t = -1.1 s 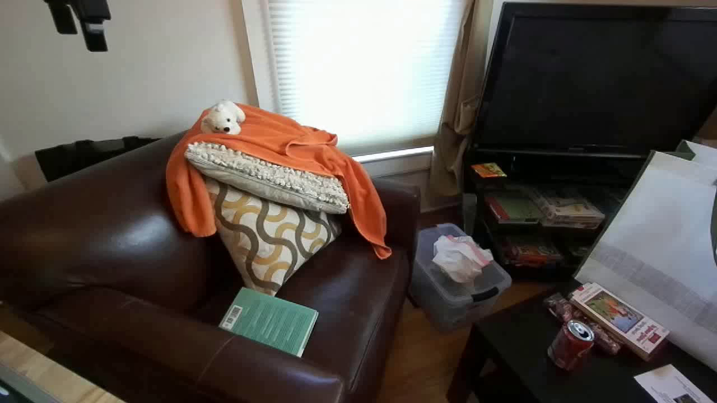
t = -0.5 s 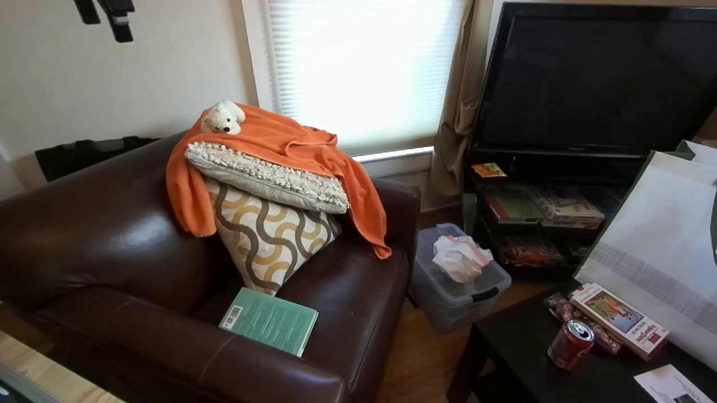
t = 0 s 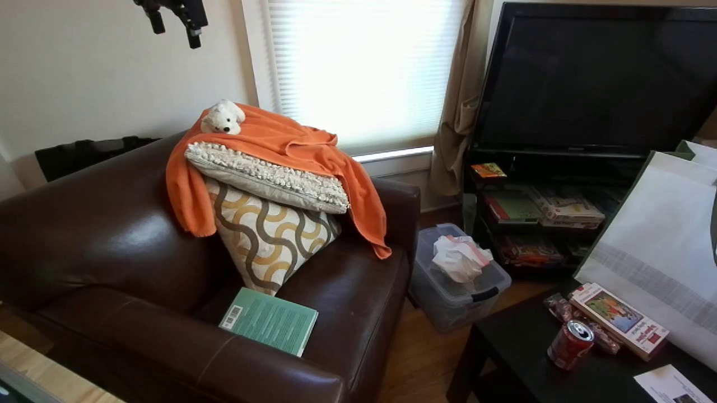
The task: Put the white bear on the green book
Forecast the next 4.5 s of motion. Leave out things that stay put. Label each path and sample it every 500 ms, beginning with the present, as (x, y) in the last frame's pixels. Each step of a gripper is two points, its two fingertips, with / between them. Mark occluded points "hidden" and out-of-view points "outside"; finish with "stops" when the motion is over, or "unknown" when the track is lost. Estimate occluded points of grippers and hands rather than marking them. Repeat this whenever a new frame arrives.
white plush bear: (223, 118) (223, 118) (223, 118) (219, 117) (220, 115) (247, 128) (265, 186) (268, 266) (248, 324) (258, 332)
black robot gripper: (159, 32)/(195, 47) (202, 73)/(233, 84) (206, 106)/(230, 115) (212, 108)/(222, 116) (217, 102)/(219, 109) (241, 112)/(240, 119) (254, 169)/(251, 176) (251, 251)/(248, 259) (232, 309)/(231, 320) (267, 284)/(268, 299)

